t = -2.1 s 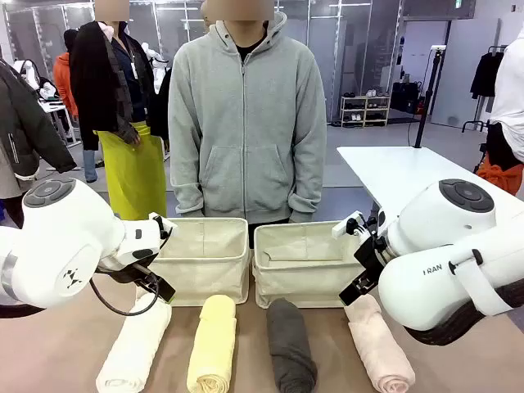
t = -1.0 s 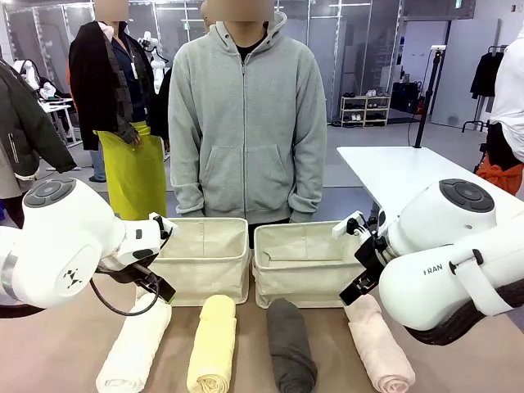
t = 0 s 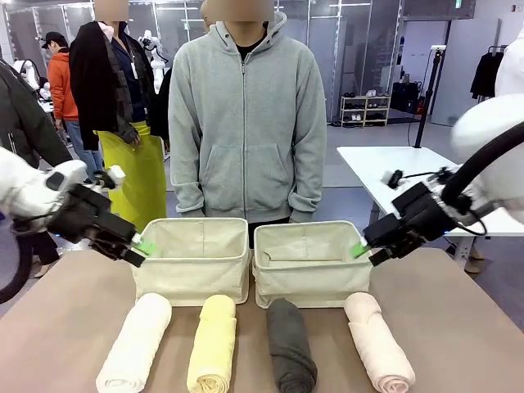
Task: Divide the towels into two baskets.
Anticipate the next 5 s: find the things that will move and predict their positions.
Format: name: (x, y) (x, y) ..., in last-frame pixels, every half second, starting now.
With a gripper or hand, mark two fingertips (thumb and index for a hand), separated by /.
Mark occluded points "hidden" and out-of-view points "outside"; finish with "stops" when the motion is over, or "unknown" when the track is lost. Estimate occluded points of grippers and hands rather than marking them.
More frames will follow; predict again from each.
hand on the left: outside outside outside outside (212, 210)/(209, 218) (207, 207)/(199, 220) (202, 204)/(191, 222) (199, 204)/(190, 223) (195, 204)/(189, 224) (194, 207)/(188, 228) (194, 209)/(188, 231)
robot's left gripper: (150, 249)/(142, 261) (52, 244)/(58, 269) outside outside outside outside outside (55, 257)/(33, 280) (106, 300)/(76, 312) (131, 313)/(94, 320) (144, 327)/(105, 335)
robot's right gripper: (371, 262)/(354, 251) (465, 259)/(464, 227) outside outside stops

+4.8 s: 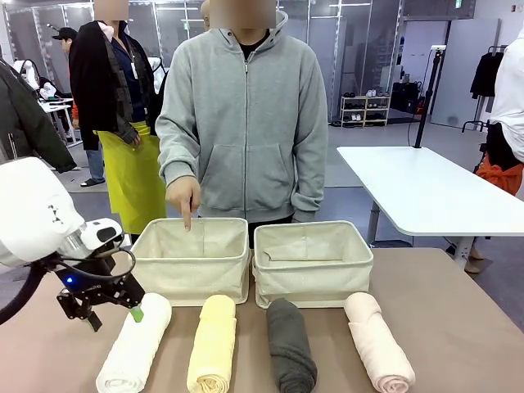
white rolled towel: (135, 344) (135, 344) (138, 345) (138, 345) (129, 329) (108, 311) (98, 313) (102, 305) (133, 255) (180, 228) (191, 228)
robot's left gripper: (139, 320)/(101, 328) (149, 339)/(110, 347) (153, 354)/(127, 360) (152, 351)/(133, 355) (143, 337)/(128, 340) (111, 317)/(101, 313) (90, 331)/(94, 319) (90, 332)/(95, 320) (127, 267)/(132, 255) (172, 235)/(176, 226) (183, 234)/(187, 227)

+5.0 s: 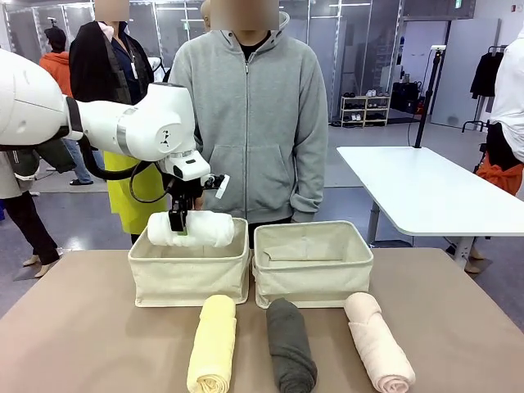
white rolled towel: (191, 228) (195, 232) (189, 260) stops
robot's left gripper: (183, 234)/(187, 227) (185, 239)/(193, 222) (186, 239)/(193, 221) (184, 238)/(191, 219) (186, 240)/(193, 221) (184, 228)/(188, 211) (141, 225)/(142, 220) (43, 248)/(54, 259) outside/(4, 314) outside/(6, 325) outside/(5, 325)

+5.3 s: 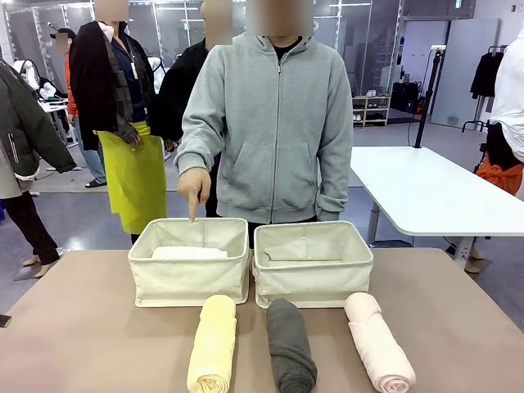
yellow rolled towel: (213, 346) (213, 346) (213, 346) (213, 346) (213, 346) (213, 346) (214, 346) (216, 348) (217, 345) (191, 327) (146, 306)
hand on the left: (202, 202)/(192, 222) (203, 205)/(195, 225) (201, 205)/(194, 226) (195, 207)/(188, 228) (194, 211)/(188, 232) stops
robot's left gripper: outside/(5, 325) outside/(5, 325) (7, 288)/(17, 316) (111, 294)/(99, 323) (186, 299)/(162, 321) (221, 325)/(188, 343) (228, 338)/(193, 355) (230, 352)/(212, 359) (225, 356)/(223, 356) (211, 324)/(198, 328) (135, 315)/(129, 308)

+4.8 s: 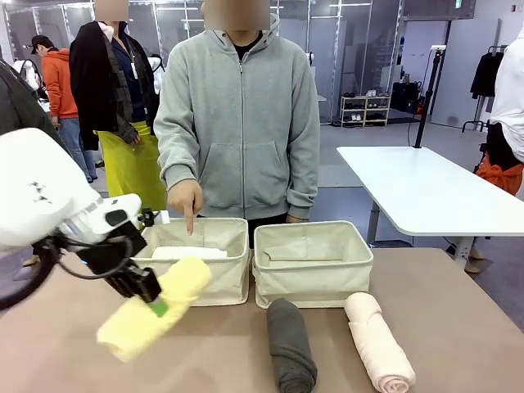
yellow rolled towel: (154, 308) (133, 304) (123, 290) (151, 236) (177, 231) (188, 237) hidden hidden hidden hidden hidden
hand on the left: (196, 214)/(190, 235) (195, 214)/(189, 235) (195, 214)/(188, 236) (197, 214)/(190, 236) (197, 206)/(192, 229) (206, 205)/(196, 221) outside outside outside outside outside
robot's left gripper: (166, 313)/(156, 311) (121, 307)/(118, 297) (121, 303)/(120, 292) (150, 235)/(152, 225) (176, 234)/(179, 225) (184, 244)/(189, 226) (183, 241)/(188, 220) (184, 242)/(190, 221) (184, 242)/(190, 221) (160, 230)/(161, 216) (69, 248)/(75, 249)

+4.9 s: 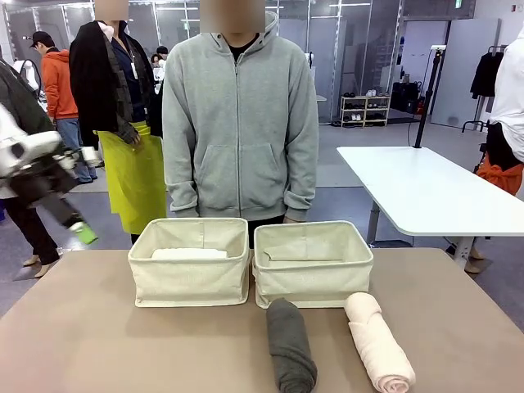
hand on the left: outside outside outside outside (225, 227)/(217, 239) (224, 228)/(215, 241) (215, 229)/(206, 242) outside outside outside outside
hand on the right: (283, 233)/(289, 245) (286, 232)/(292, 244) (291, 227)/(298, 240) (299, 215)/(311, 231) (307, 203)/(323, 222) (305, 204)/(321, 225) (303, 206)/(319, 229) (299, 208)/(315, 230) (298, 211)/(314, 234) (295, 212)/(311, 236) (295, 214)/(311, 237)
robot's left gripper: (89, 243)/(94, 241) (6, 269)/(12, 283) outside stops
robot's right gripper: outside outside outside outside outside outside (467, 286)/(442, 271) (424, 302)/(391, 298) (400, 315)/(363, 313) (390, 327)/(353, 328) (379, 338)/(358, 339)

